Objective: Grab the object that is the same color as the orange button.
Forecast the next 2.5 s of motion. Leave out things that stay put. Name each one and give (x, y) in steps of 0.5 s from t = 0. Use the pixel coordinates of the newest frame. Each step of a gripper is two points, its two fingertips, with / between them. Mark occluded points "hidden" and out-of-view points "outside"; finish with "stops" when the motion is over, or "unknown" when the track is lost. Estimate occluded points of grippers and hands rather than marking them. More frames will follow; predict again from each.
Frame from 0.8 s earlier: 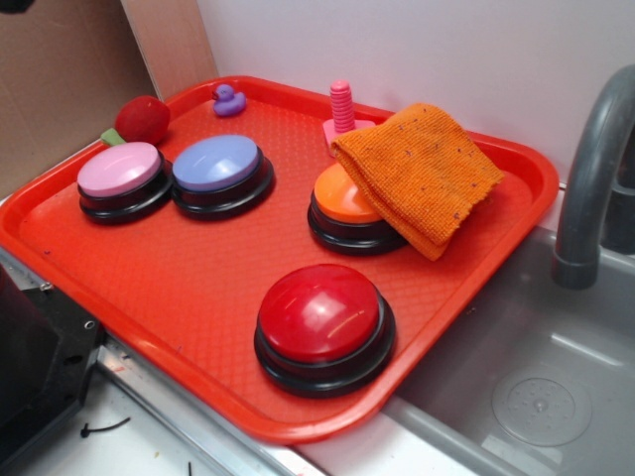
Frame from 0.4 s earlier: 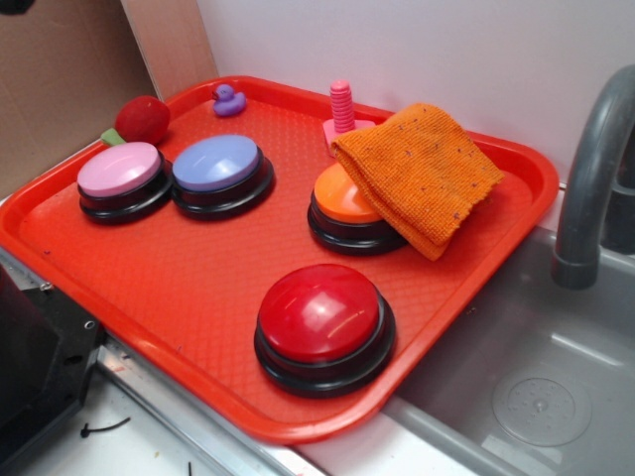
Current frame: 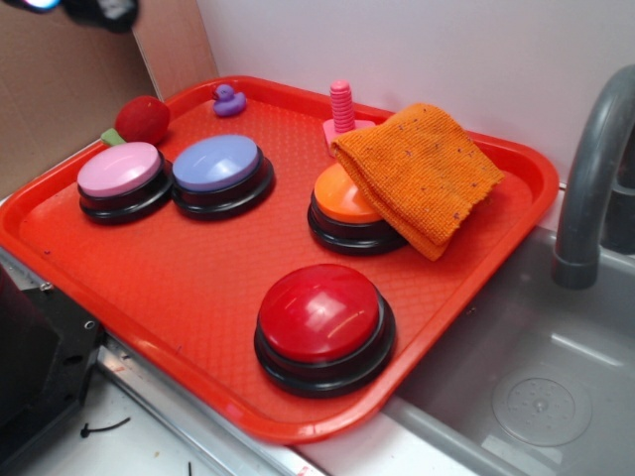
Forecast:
orange cloth: (418, 176) (418, 176) (418, 176) (416, 177) (392, 143) (368, 109)
robot's right gripper: (61, 17)/(123, 31) (231, 63)/(299, 79) (333, 112)/(402, 136) (380, 154)/(443, 184) (396, 158)/(429, 175) (364, 105)/(385, 115)

